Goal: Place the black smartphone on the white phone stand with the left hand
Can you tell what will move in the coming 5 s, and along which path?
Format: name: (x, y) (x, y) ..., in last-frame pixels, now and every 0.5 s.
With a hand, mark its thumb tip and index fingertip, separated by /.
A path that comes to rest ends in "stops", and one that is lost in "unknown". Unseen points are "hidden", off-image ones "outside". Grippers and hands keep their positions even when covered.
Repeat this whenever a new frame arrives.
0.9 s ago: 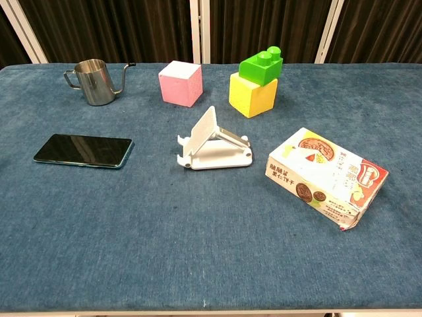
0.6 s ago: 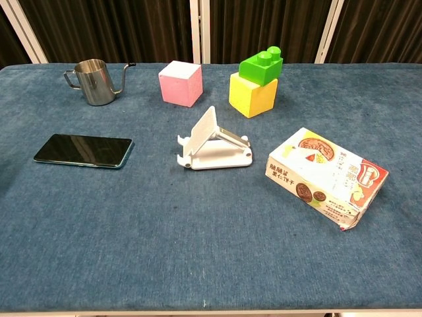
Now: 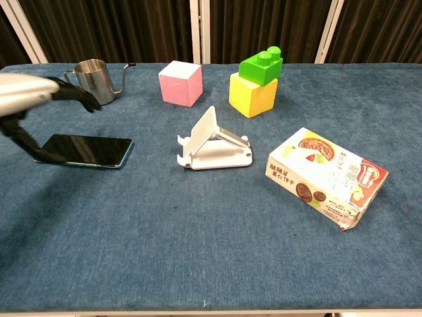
black smartphone: (84, 151) (84, 151) (85, 150) (89, 132) (120, 96) (173, 84) (197, 96) (201, 104) (203, 108) (211, 118) (211, 118)
left robot hand: (65, 160)/(93, 111) (88, 170)/(109, 130) (96, 168)/(111, 137) (102, 142)/(112, 123) (129, 94)/(134, 62) (183, 82)/(184, 47) (210, 96)/(210, 62) (215, 105)/(215, 71) (218, 111)/(219, 76) (226, 126)/(200, 59) (161, 114)/(149, 42)

